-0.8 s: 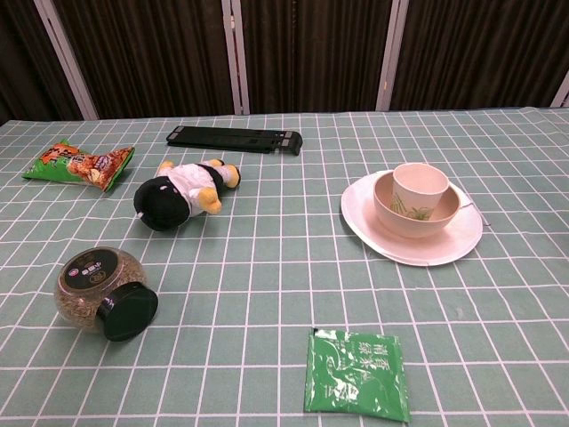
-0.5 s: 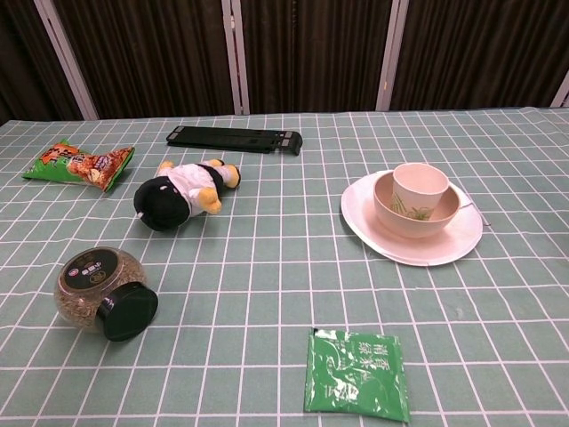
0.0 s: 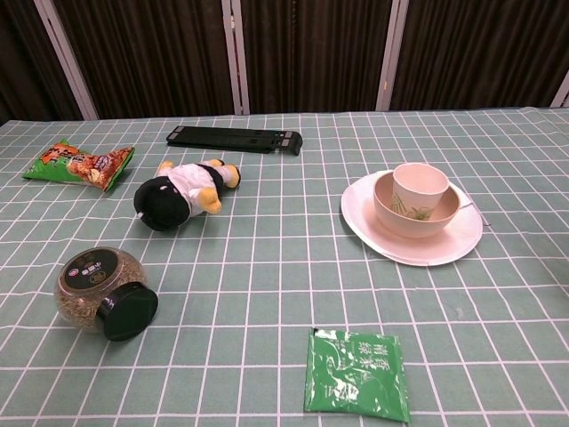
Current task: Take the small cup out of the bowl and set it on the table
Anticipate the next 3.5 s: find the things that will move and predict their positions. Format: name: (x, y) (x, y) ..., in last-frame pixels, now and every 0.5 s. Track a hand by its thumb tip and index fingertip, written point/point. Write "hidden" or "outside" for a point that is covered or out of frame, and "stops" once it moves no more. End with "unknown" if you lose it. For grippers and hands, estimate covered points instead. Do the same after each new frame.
small paper cup with leaf print: (418, 196) (418, 196) (418, 196) (418, 195) (425, 166) (520, 161) (567, 187) (567, 208)
right robot hand: outside (440, 204)/(429, 174) (435, 204)/(429, 182) (432, 200)/(431, 191) (442, 167)/(442, 159) outside outside outside

